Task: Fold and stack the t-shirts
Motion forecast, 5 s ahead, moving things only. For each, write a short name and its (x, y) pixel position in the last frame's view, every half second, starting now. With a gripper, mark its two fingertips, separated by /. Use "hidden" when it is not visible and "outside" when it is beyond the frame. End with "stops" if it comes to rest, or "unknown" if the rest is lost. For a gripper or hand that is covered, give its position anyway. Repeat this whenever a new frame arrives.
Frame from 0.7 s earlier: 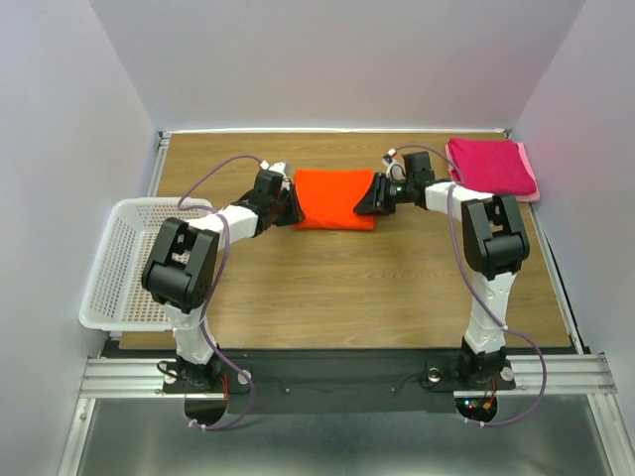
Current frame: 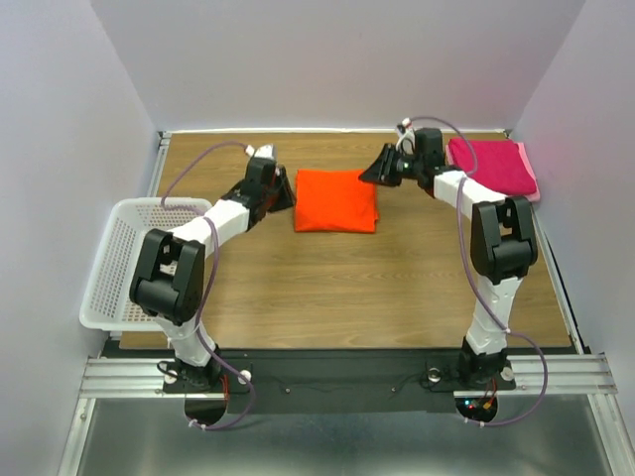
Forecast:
robot's left gripper: (287, 200)/(295, 198) (302, 176)/(310, 174) (285, 182)/(305, 179) (350, 198)/(368, 211) (364, 225)/(376, 239) (365, 222)/(372, 231) (361, 228)/(361, 228) (356, 214)/(356, 214) (358, 217)/(358, 217) (361, 216)/(361, 216) (370, 216)/(370, 216)
robot's right gripper: (358, 178)/(361, 180) (360, 171)/(363, 173) (373, 174)/(384, 181) (415, 195)/(441, 209) (425, 221)/(452, 236) (422, 223)/(447, 239) (414, 212)/(438, 230) (391, 200)/(407, 221) (361, 186)/(373, 206) (354, 191)/(364, 208) (356, 202)/(358, 204)

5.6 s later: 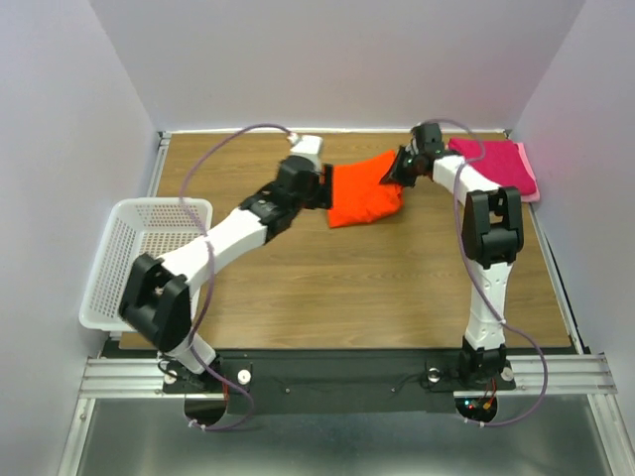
folded orange t-shirt: (364, 191) (415, 174) (455, 169) (474, 153) (477, 155) (480, 158) (482, 162) (485, 164) stops
robot's left gripper: (306, 189)/(331, 192) (235, 244)/(260, 240) (234, 246)/(259, 242) (235, 248)/(260, 244) (235, 247)/(260, 244) (236, 243)/(261, 240) (236, 242)/(261, 238) (237, 241)/(262, 238) (238, 239)/(262, 235) (216, 226)/(246, 220) (129, 240)/(160, 220)
robot's right gripper: (381, 183)/(381, 183) (436, 158)/(436, 158) (473, 146)/(473, 146) (491, 132)/(491, 132) (495, 128)/(495, 128) (505, 141)/(505, 141) (511, 147)/(511, 147) (509, 160)/(511, 159) (513, 158)/(541, 155) (543, 115)/(584, 127) (539, 172)/(578, 194)

